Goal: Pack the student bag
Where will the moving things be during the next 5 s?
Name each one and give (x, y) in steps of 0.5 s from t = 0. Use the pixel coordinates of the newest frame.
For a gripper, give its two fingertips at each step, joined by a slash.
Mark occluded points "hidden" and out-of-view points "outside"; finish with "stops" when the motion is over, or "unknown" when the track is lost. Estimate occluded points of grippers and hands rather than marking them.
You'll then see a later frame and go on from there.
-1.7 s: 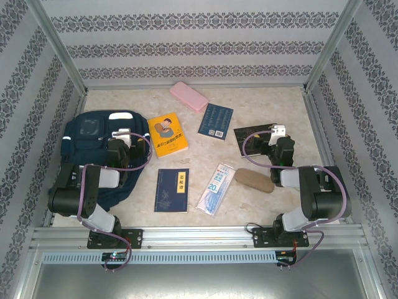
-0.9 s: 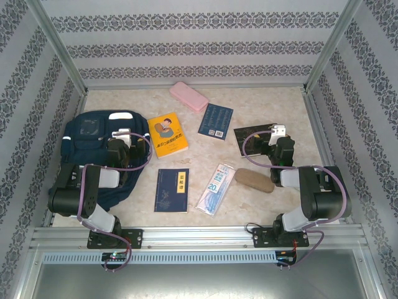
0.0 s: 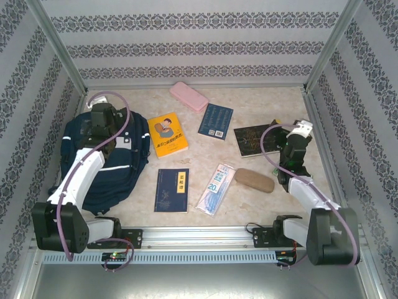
navy backpack: (104, 158) (105, 158) (106, 158) (130, 150) (150, 144) (152, 143) (150, 142) (148, 133) (149, 125) stops
yellow illustrated book: (168, 135) (168, 135) (168, 135) (193, 138) (215, 142) (218, 142) stops
navy book with yellow label: (172, 190) (172, 190) (172, 190) (175, 194) (178, 198) stops
blue book with QR codes: (216, 121) (216, 121) (216, 121) (227, 120) (238, 119) stops
black book: (258, 140) (258, 140) (258, 140) (268, 142) (279, 143) stops
robot's left gripper: (101, 121)/(124, 112) (127, 132)/(140, 128) (143, 128)/(148, 127) (181, 129)/(181, 129) (191, 135)/(198, 138) (161, 156)/(171, 155) (151, 188)/(158, 185) (133, 175)/(140, 172) (137, 160)/(147, 157) (148, 166)/(158, 164) (164, 164)/(174, 164)
robot's right gripper: (279, 121)/(300, 130) (271, 111)/(289, 121) (257, 117)/(276, 126) (252, 118)/(271, 126) (243, 119)/(262, 125) (209, 121)/(225, 122) (199, 133)/(204, 133) (197, 135)/(200, 135) (186, 140)/(195, 143) (186, 141)/(188, 142) (184, 139)/(185, 139)

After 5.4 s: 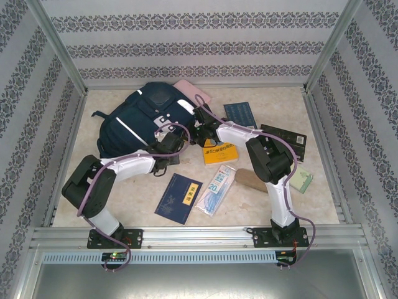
navy backpack: (148, 124) (149, 124) (150, 123) (150, 123) (150, 123) (149, 122) (158, 122) (162, 125) stops
robot's left gripper: (165, 156)/(173, 155) (167, 154)/(174, 154) (170, 154)/(173, 154) (172, 155)/(174, 155) (174, 155)/(175, 155) (166, 153)/(166, 153) (135, 165)/(135, 165) (156, 164)/(156, 164) (171, 165)/(172, 164) (171, 163)/(171, 163) (170, 160)/(170, 160)
robot's right gripper: (183, 139)/(183, 140) (183, 139)/(183, 140) (184, 138)/(185, 138) (185, 138)/(185, 138) (186, 137)/(186, 137) (184, 136)/(185, 136) (193, 124)/(193, 125) (199, 111)/(205, 117) (188, 141)/(196, 146) (184, 150)/(187, 152) (188, 147)/(189, 147)

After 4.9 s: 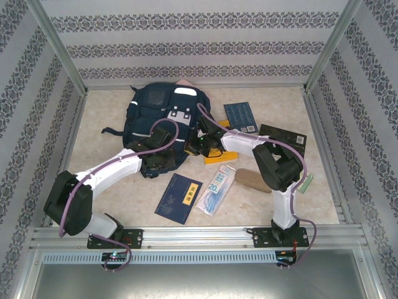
navy backpack: (165, 126) (164, 125) (164, 124) (173, 120) (171, 117) (174, 122) (172, 123) (174, 122) (166, 124) (154, 127) (152, 127)
robot's left gripper: (170, 162)/(170, 162) (171, 159)/(171, 159) (170, 160)/(170, 160) (146, 153)/(146, 153) (165, 150)/(165, 150) (186, 158)/(187, 158) (186, 159)/(186, 159) (155, 154)/(155, 154) (136, 144)/(136, 144) (128, 158)/(128, 158) (137, 151)/(152, 148)
robot's right gripper: (186, 150)/(187, 150) (190, 142)/(196, 147) (187, 149)/(187, 149) (204, 125)/(205, 126) (208, 101)/(213, 105) (215, 129)/(222, 134) (208, 138)/(208, 138) (216, 130)/(217, 130) (214, 129)/(215, 129) (199, 112)/(199, 112) (202, 107)/(216, 113)

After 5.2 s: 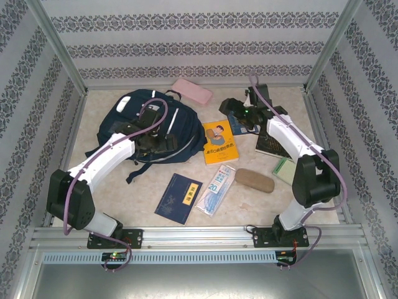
navy book with yellow label: (178, 199) (178, 199) (178, 199) (181, 194) (180, 193) (179, 191) (177, 190) (174, 187) (173, 180) (179, 163) (189, 141)
robot's left gripper: (150, 150)/(171, 146) (147, 155)/(170, 152) (140, 157)/(163, 153) (141, 174)/(163, 171) (151, 190)/(167, 185) (158, 192)/(169, 188) (159, 196)/(170, 192) (160, 193)/(168, 190) (167, 187)/(169, 186) (173, 162)/(174, 161) (187, 144)/(188, 143)
robot's right gripper: (223, 109)/(239, 120) (212, 141)/(217, 142) (194, 187)/(194, 187) (194, 180)/(195, 180) (193, 174)/(197, 174) (194, 193)/(200, 193) (188, 191)/(193, 191) (186, 191)/(191, 191) (182, 191)/(188, 191) (189, 164)/(202, 166) (199, 138)/(206, 146)

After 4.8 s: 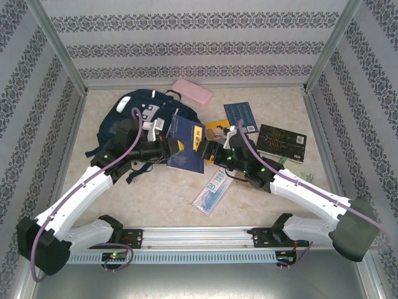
navy backpack: (151, 127) (151, 127) (151, 127) (151, 127) (151, 127) (151, 128) (155, 127) (161, 126) (159, 125) (150, 127) (133, 131)
navy book with yellow label: (187, 143) (192, 138) (194, 140) (210, 140) (217, 140) (213, 136) hidden hidden hidden hidden hidden
robot's left gripper: (182, 148)/(183, 148) (188, 142)/(189, 141) (186, 141)/(189, 139) (170, 134)/(181, 132) (174, 135)/(186, 136) (178, 132)/(178, 132) (170, 109)/(171, 109) (171, 102)/(171, 102) (169, 99)/(170, 99) (156, 103)/(156, 103) (146, 122)/(148, 122)
robot's right gripper: (197, 147)/(208, 152) (196, 134)/(200, 141) (204, 134)/(204, 135) (220, 134)/(221, 135) (228, 133)/(229, 134) (225, 130)/(225, 132) (206, 121)/(207, 122) (180, 113)/(181, 114) (158, 117)/(162, 122) (167, 111)/(174, 119) (198, 116)/(207, 123)

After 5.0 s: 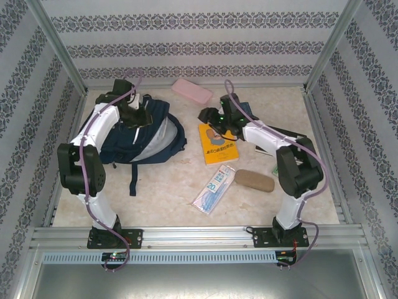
yellow illustrated book: (219, 142) (219, 142) (217, 142) (211, 141) (215, 140) (218, 138) (219, 137) (216, 137) (216, 117) (215, 113) (215, 120)
blue book with QR codes: (241, 118) (241, 118) (241, 118) (241, 118) (244, 117) (246, 116) (252, 116) stops
robot's left gripper: (145, 124)/(149, 123) (164, 130)/(175, 125) (191, 146)/(201, 141) (194, 153)/(203, 148) (199, 151)/(205, 146) (202, 149)/(207, 144) (211, 144)/(214, 140) (210, 147)/(211, 145) (211, 127)/(212, 126) (210, 125)/(211, 123) (186, 126)/(193, 120)
robot's right gripper: (201, 117)/(210, 124) (227, 135)/(238, 142) (226, 142)/(235, 148) (218, 147)/(227, 151) (221, 146)/(230, 150) (224, 144)/(232, 148) (221, 144)/(229, 149) (220, 145)/(230, 151) (220, 121)/(227, 132) (221, 117)/(221, 119) (221, 121)/(221, 124)

